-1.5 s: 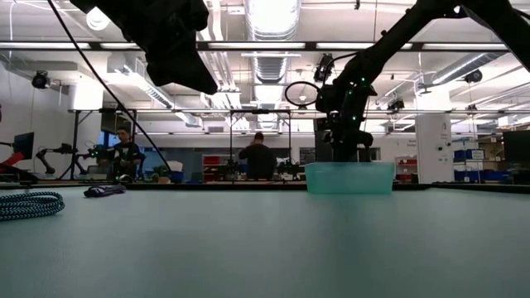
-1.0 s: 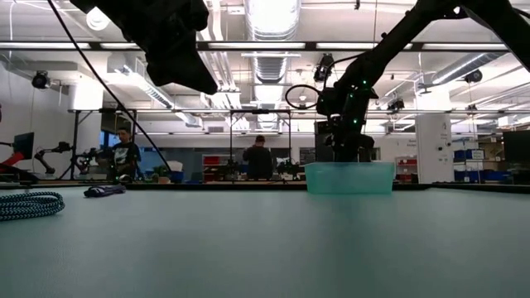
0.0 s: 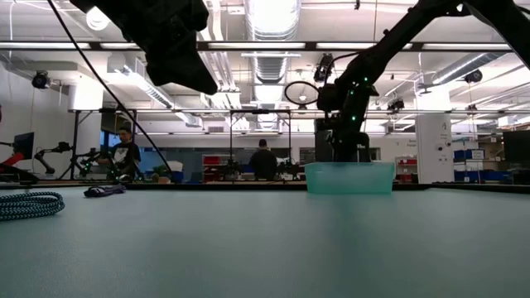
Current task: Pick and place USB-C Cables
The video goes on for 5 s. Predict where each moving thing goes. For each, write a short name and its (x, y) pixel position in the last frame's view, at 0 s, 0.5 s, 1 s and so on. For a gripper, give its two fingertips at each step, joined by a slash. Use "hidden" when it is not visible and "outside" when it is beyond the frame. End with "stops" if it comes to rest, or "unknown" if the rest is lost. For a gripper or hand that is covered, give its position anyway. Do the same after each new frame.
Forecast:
robot's left gripper: (212, 91)/(213, 89) (207, 99)/(209, 97) (192, 116)/(194, 115) (179, 129)/(181, 129) (145, 157)/(148, 157) (114, 169)/(117, 170) (106, 181)/(112, 184) (106, 182)/(118, 187) (104, 187)/(116, 192) (111, 190)/(115, 191) (115, 188)/(116, 188)
robot's right gripper: (331, 177)/(330, 177) (331, 141)/(331, 141) (306, 123)/(306, 123) (296, 133)/(295, 134) (310, 106)/(309, 106) (323, 87)/(322, 87) stops

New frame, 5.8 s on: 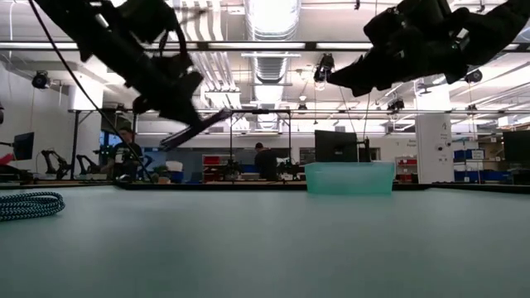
purple coiled cable: (195, 130) (238, 66) (261, 50) (264, 45) (266, 41) (267, 39) (272, 31) (272, 33) (272, 34) (272, 35) (275, 39)
robot's left gripper: (202, 125)/(202, 124) (243, 61)/(243, 61) (264, 44)/(265, 43) (269, 36)/(269, 36) (268, 37)/(269, 37) (269, 36)/(270, 36) (274, 26)/(275, 26) (275, 27)/(276, 26) (275, 31)/(276, 30) stops
robot's right gripper: (325, 78)/(325, 79) (326, 36)/(325, 37) (308, 33)/(307, 34) (288, 30)/(288, 31) (286, 23)/(284, 34) (283, 13)/(281, 28) (283, 10)/(281, 25) (274, 10)/(274, 25) (268, 9)/(268, 24) (268, 15)/(268, 18) (267, 18)/(267, 18)

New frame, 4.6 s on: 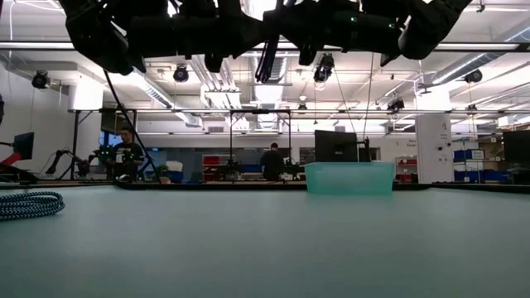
purple coiled cable: (272, 35) (276, 40) (280, 46) (302, 61) (330, 76) (337, 108) (342, 132) (345, 144) (346, 156) stops
robot's left gripper: (275, 31)/(275, 30) (275, 35)/(277, 32) (270, 63)/(275, 56) (250, 67)/(254, 60) (246, 67)/(250, 60) stops
robot's right gripper: (268, 16)/(268, 16) (267, 19)/(267, 19) (271, 26)/(271, 26) (285, 54)/(286, 54) (314, 84)/(314, 84) (325, 125)/(325, 125) (329, 147)/(329, 147) (331, 160)/(331, 160) (330, 172)/(330, 172) stops

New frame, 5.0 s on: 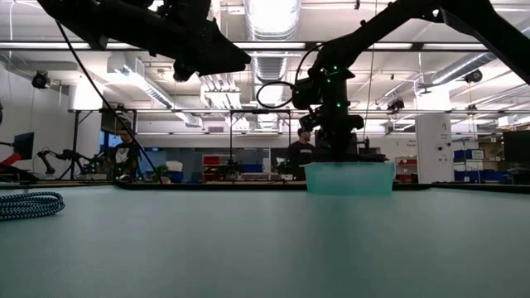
purple coiled cable: (349, 156) (350, 164) (350, 168) (349, 176) (349, 186) stops
robot's left gripper: (244, 66)/(248, 60) (244, 66)/(248, 60) (244, 66)/(248, 60) (244, 66)/(248, 60) (244, 66)/(248, 60) (234, 91)/(240, 84) (206, 130)/(213, 122) (199, 129)/(206, 117) (186, 134)/(195, 118) (122, 135)/(134, 113) (49, 136)/(65, 123)
robot's right gripper: (333, 174)/(333, 174) (334, 181)/(334, 181) (333, 187)/(333, 187) (332, 187)/(331, 187) (329, 178)/(328, 178) (321, 147)/(321, 148) (308, 140)/(307, 140) (302, 123)/(301, 123) (324, 98)/(323, 98) (331, 96)/(330, 96) (331, 95)/(330, 95)

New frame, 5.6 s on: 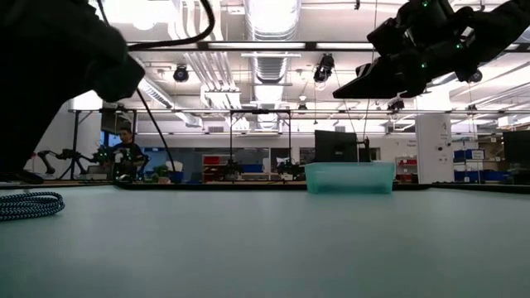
teal and black braided cable: (18, 206) (18, 206) (18, 206) (21, 205) (40, 193) (110, 149) (212, 80) (281, 28) (291, 38) (293, 32) (295, 27)
robot's left gripper: outside/(1, 164) outside outside outside (13, 195)/(14, 195) (120, 160)/(121, 160) (230, 59)/(231, 59) (292, 7)/(292, 7) (295, 26)/(295, 25) (297, 15)/(298, 14) (297, 15)/(298, 14)
robot's right gripper: (331, 96)/(330, 96) (331, 96)/(330, 96) (331, 96)/(330, 96) (331, 96)/(330, 96) (331, 97)/(330, 97) (331, 96)/(330, 96) (331, 88)/(330, 88) (337, 66)/(335, 67) (336, 54)/(335, 55) (338, 42)/(335, 45) (323, 38)/(317, 46)

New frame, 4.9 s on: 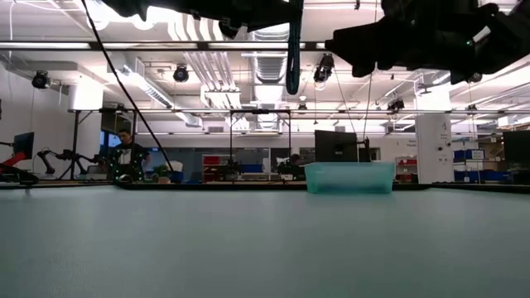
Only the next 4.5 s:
teal and black braided cable: (295, 27) (295, 27) (295, 29) (295, 30) (295, 33) (295, 38) (302, 58) (315, 89) (328, 111) (340, 100)
robot's left gripper: (297, 15)/(298, 14) (297, 15)/(298, 15) (297, 16)/(298, 16) (297, 18)/(297, 17) (296, 21)/(298, 18) (293, 32)/(298, 26) (281, 37)/(285, 33) (270, 43)/(273, 39) (262, 59)/(265, 55) (261, 59)/(265, 53)
robot's right gripper: (331, 37)/(325, 44) (294, 36)/(288, 43) (286, 34)/(282, 38) (284, 39)/(284, 39) (284, 40)/(284, 40) (283, 45)/(283, 45) (280, 60)/(280, 60) (284, 97)/(284, 97) (322, 124)/(322, 124) (336, 115)/(336, 115)

